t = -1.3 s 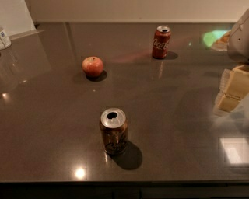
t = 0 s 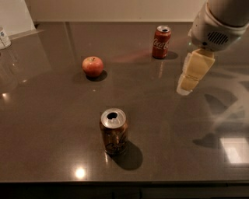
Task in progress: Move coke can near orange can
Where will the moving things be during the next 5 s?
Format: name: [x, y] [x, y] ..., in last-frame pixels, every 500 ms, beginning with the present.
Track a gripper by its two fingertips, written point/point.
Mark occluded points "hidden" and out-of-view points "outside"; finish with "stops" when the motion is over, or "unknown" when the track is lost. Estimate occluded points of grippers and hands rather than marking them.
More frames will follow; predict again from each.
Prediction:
robot gripper: [182, 93]/[190, 34] [174, 80]/[188, 30] [166, 66]/[187, 27] [160, 56]/[183, 24] [155, 52]/[177, 25] [153, 48]/[174, 25] [153, 44]/[171, 24] [153, 42]/[168, 26] [158, 38]/[163, 30] stops

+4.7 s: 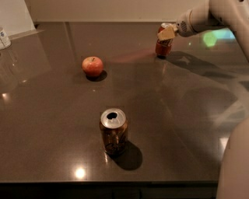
red Coca-Cola can: [165, 40] [166, 41] [166, 44] [162, 52] [151, 66] [151, 74] [154, 75] [159, 86] [161, 98] [159, 109] [156, 117]
robot gripper: [159, 37]/[163, 29] [160, 39]/[164, 30] [160, 42]/[164, 33] [157, 51]/[160, 39] [149, 68]/[151, 49] [150, 77]/[150, 56] [153, 79]/[154, 57] [159, 90]/[157, 67] [162, 102]/[158, 78] [161, 114]/[155, 89] [158, 122]/[152, 98]

